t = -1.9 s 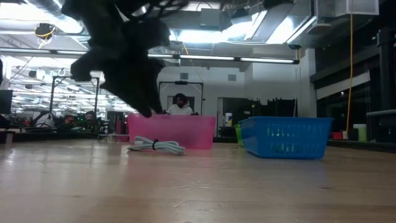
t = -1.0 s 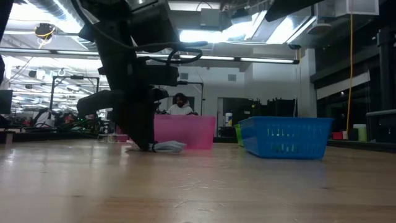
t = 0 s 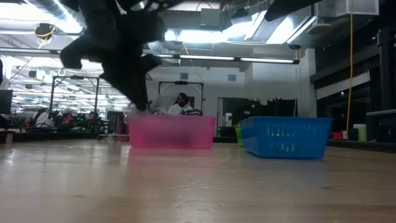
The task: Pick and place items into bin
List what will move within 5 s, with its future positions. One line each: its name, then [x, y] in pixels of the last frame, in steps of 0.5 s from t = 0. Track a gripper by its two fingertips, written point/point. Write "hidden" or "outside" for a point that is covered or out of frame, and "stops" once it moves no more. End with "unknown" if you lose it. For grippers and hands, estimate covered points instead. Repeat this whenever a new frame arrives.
bundled white cable: [150, 108] [159, 56] [166, 44] [174, 67] [178, 93] hidden hidden hidden hidden hidden hidden
robot's left gripper: [145, 109]/[145, 109] [157, 55]/[157, 55] [162, 44]/[162, 44] [176, 63]/[176, 63] [172, 93]/[172, 93] [172, 120]/[172, 120] [172, 113]/[173, 116] [150, 69]/[148, 68] [71, 40]/[55, 27] outside outside
robot's right gripper: [269, 19]/[269, 19] [268, 19]/[269, 19] [268, 19]/[268, 19] [268, 19]/[268, 19] [268, 22]/[268, 22] [267, 23]/[267, 23] [267, 23]/[267, 23] [266, 23]/[267, 23] [261, 18]/[262, 19] stops

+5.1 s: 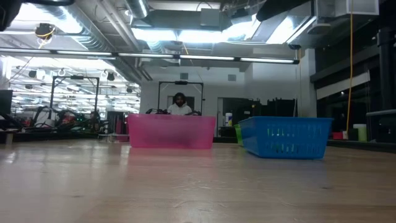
robot's right gripper: [260, 18]/[263, 18] [265, 38]/[268, 36] stops

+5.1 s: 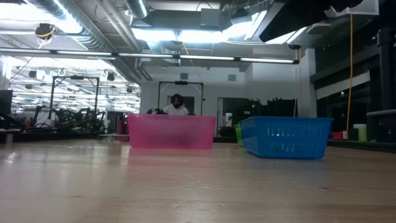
pale pink wall charger: hidden hidden hidden hidden [43, 27] [110, 9] [167, 3] [212, 7] [244, 35] [263, 72] [268, 92]
robot's left gripper: outside outside outside outside [45, 49]/[24, 33] [130, 25]/[113, 8] [179, 9]/outside [221, 4]/outside [250, 50]/[248, 43] [275, 82]/[277, 79] [273, 99]/[275, 96]
robot's right gripper: [263, 38]/[266, 37] [263, 39]/[266, 37] [263, 39]/[266, 37] [264, 39]/[266, 38] [277, 33]/[278, 33] [318, 7]/[314, 11] [328, 1]/[322, 5] [328, 1]/[322, 6] [328, 1]/[321, 6] [316, 10]/[312, 13] [315, 11]/[311, 14]

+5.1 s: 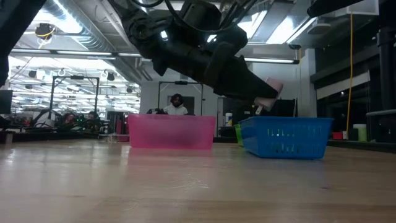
robot's left gripper: [273, 99]/[275, 96] [270, 101]/[275, 97] [274, 71]/[276, 67] [198, 3]/[198, 3] [143, 6]/[143, 5] [114, 29]/[114, 29] [105, 51]/[105, 51] [107, 59]/[107, 59] stops
robot's right gripper: [315, 11]/[311, 14] [314, 10]/[310, 13] [314, 10]/[311, 13] [288, 24]/[288, 25] [251, 29]/[251, 29] [224, 31]/[224, 31] [260, 15]/[260, 15] [304, 19]/[304, 19] [314, 49]/[314, 49] [318, 49]/[318, 49] [318, 49]/[318, 49]

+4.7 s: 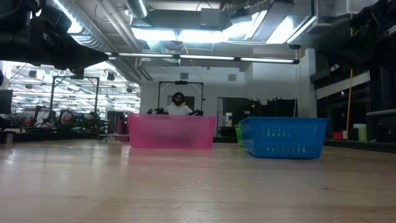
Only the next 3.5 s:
robot's right gripper: [318, 49]/[318, 49] [319, 47]/[319, 47] [331, 46]/[331, 46] stops

